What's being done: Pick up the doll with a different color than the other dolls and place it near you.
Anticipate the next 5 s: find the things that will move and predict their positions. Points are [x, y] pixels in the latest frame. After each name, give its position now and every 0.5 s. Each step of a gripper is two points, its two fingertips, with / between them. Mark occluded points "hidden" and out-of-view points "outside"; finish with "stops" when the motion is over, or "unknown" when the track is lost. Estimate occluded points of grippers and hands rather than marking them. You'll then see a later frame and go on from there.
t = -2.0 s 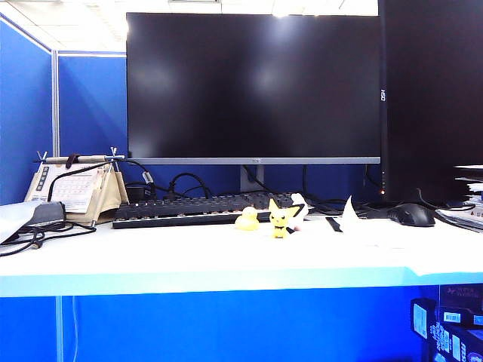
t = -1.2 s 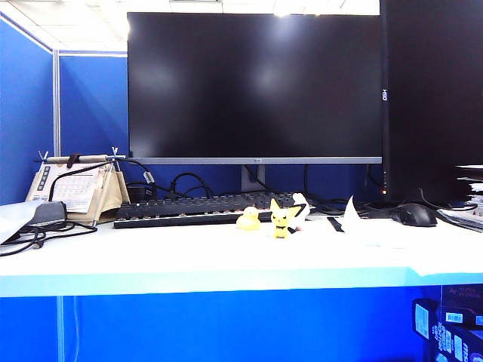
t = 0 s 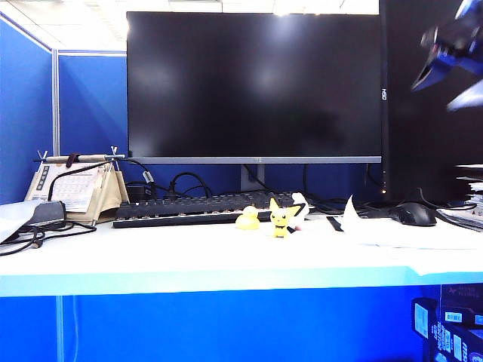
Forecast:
pale pink rabbit doll: [297, 213] [299, 213] [301, 213] [295, 213] [292, 213] [290, 214] [284, 212] [284, 211] [284, 211] [279, 211] [288, 213]
robot's right gripper: [418, 86]/[454, 102] [367, 122]/[388, 144] [312, 155]/[332, 176] [287, 182]/[308, 201] [290, 189]/[312, 204] [279, 203]/[301, 219] [273, 210]/[295, 223] [275, 200]/[290, 209] [280, 213]/[291, 219] [282, 209]/[287, 212] [278, 205]/[296, 214]

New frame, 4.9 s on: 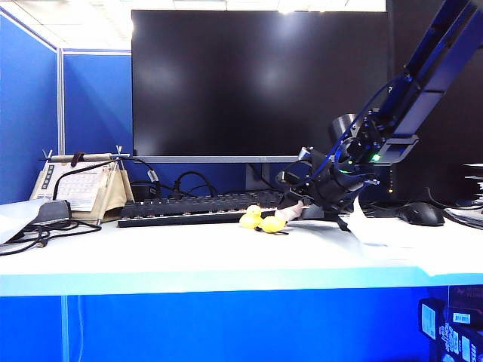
pale pink rabbit doll: [288, 213] [283, 212] [282, 211] [281, 205] [281, 182] [280, 157] [254, 162] [227, 171] [211, 201] [214, 225] [215, 225]
yellow Pichu doll: [272, 224] [272, 224] [272, 224] [272, 224] [269, 224] [263, 224] [252, 223] [236, 222] stops
robot's right gripper: [279, 207]/[297, 216] [276, 207]/[293, 217] [276, 208]/[285, 213] [273, 198]/[280, 203] [273, 175]/[280, 181] [276, 160]/[284, 165] [245, 162]/[254, 168] [221, 168]/[230, 174] [203, 195]/[213, 201] [203, 226]/[212, 231] [199, 228]/[220, 239]

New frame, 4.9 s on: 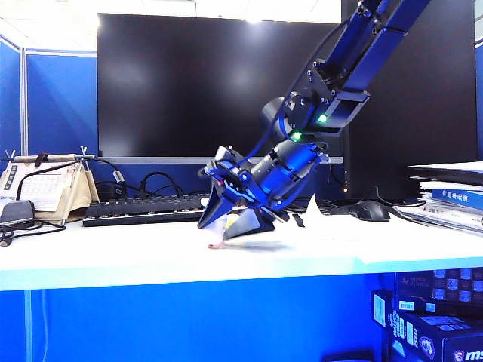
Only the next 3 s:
yellow Pichu doll: [232, 222] [232, 222] [232, 222] [229, 222] [222, 222] [222, 222] [235, 222]
robot's right gripper: [200, 228]/[218, 237] [193, 214]/[222, 231] [205, 173]/[233, 188] [277, 129]/[285, 134] [325, 87]/[332, 92] [406, 133]/[415, 139] [467, 205]/[480, 213]

